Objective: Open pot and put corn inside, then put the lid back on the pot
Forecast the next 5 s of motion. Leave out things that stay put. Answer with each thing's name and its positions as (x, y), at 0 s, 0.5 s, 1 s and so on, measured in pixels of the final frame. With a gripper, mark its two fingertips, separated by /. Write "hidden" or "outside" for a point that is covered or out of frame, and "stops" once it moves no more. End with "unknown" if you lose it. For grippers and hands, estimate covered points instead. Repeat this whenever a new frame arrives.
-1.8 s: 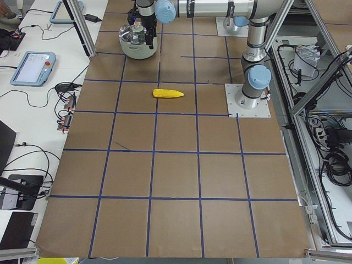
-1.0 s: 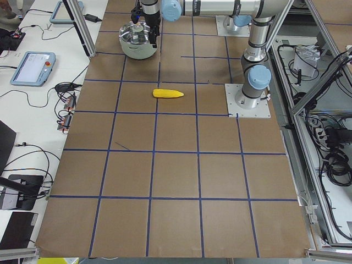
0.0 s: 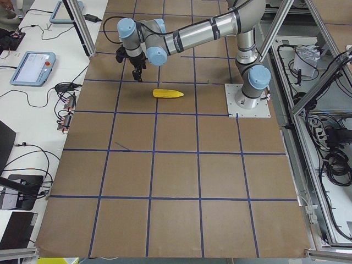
yellow corn cob: (168, 94) (168, 94) (168, 94) (168, 94) (168, 93) (167, 93) (166, 90) (161, 69) (153, 48) (147, 32) (145, 35)
glass pot lid: (137, 32) (137, 32) (137, 32) (137, 32) (137, 28) (137, 24) (137, 12) hidden hidden hidden hidden
robot's left gripper: (142, 81)/(145, 69) (149, 90)/(151, 78) (156, 96)/(157, 85) (161, 96)/(161, 84) (161, 98)/(161, 86) (160, 97)/(161, 88) (158, 92)/(158, 89) (153, 69)/(153, 66) (147, 41)/(146, 38) (139, 33)/(138, 31) (135, 35)/(134, 32)
robot's right gripper: outside (144, 11)/(145, 3) (138, 27)/(140, 19) (138, 32)/(140, 24) (138, 31)/(139, 26) (136, 26)/(138, 21) (137, 10)/(138, 6) outside outside outside outside

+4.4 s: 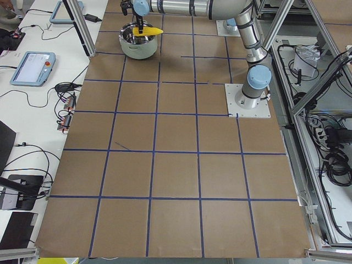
yellow corn cob: (147, 31) (145, 34) (143, 37) (140, 39) stops
glass pot lid: hidden hidden hidden hidden hidden hidden hidden (136, 21) (137, 26) (137, 29) (137, 31)
robot's left gripper: (141, 34)/(140, 32) (136, 34)/(135, 32) (134, 37)/(134, 35) (133, 39)/(131, 33) (131, 41)/(130, 32) (132, 48)/(132, 38) (146, 51)/(147, 40) (154, 50)/(155, 39) (157, 51)/(158, 40) (159, 49)/(160, 38) (161, 49)/(162, 37)
robot's right gripper: outside outside outside outside outside outside (142, 0)/outside (137, 15)/(138, 11) (138, 25)/(140, 21) (137, 28)/(139, 24) (137, 29)/(139, 25)

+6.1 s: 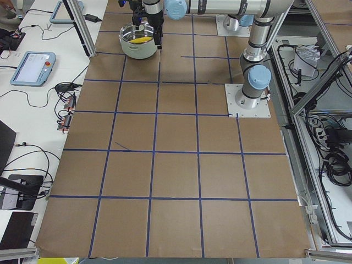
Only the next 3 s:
robot's right gripper: (138, 31)/(140, 27) (137, 31)/(139, 27) (137, 31)/(138, 27) (136, 31)/(139, 23) (142, 17)/(143, 9) outside outside

